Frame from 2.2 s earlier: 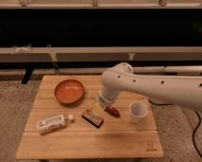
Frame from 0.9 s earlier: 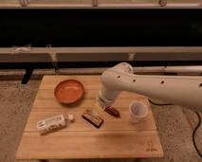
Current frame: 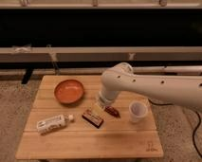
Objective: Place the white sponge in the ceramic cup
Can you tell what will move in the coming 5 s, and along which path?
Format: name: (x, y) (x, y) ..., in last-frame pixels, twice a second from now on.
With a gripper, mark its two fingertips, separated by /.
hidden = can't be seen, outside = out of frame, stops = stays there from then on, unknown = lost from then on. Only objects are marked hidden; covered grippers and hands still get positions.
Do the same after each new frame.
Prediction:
robot's right gripper: (94, 115)/(106, 103) (97, 107)/(108, 96) (101, 99)/(111, 89) (100, 99)/(110, 91) (101, 99)/(111, 91) (103, 98)/(109, 94) (106, 96)/(107, 96) stops

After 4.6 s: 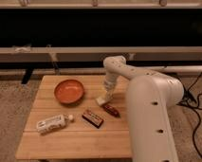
white sponge: (104, 100) (104, 100) (104, 100) (104, 100) (104, 100) (104, 100) (104, 100) (104, 100) (101, 97) (105, 96) (117, 99)
robot's right gripper: (106, 96)/(106, 96) (106, 96)/(106, 96) (106, 96)/(106, 96) (106, 96)/(106, 96) (106, 96)/(106, 96) (106, 96)/(106, 96) (106, 96)/(106, 96) (106, 96)/(106, 96) (104, 91)/(105, 90) (107, 89)/(108, 89) (121, 92)/(122, 91)

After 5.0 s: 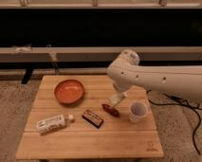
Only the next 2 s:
white sponge: (117, 99) (133, 99) (141, 98) (144, 100) (144, 105)
robot's right gripper: (121, 92)/(122, 91) (138, 92)/(139, 91) (146, 91)/(147, 90) (145, 95)/(155, 91) (137, 104)/(158, 93)

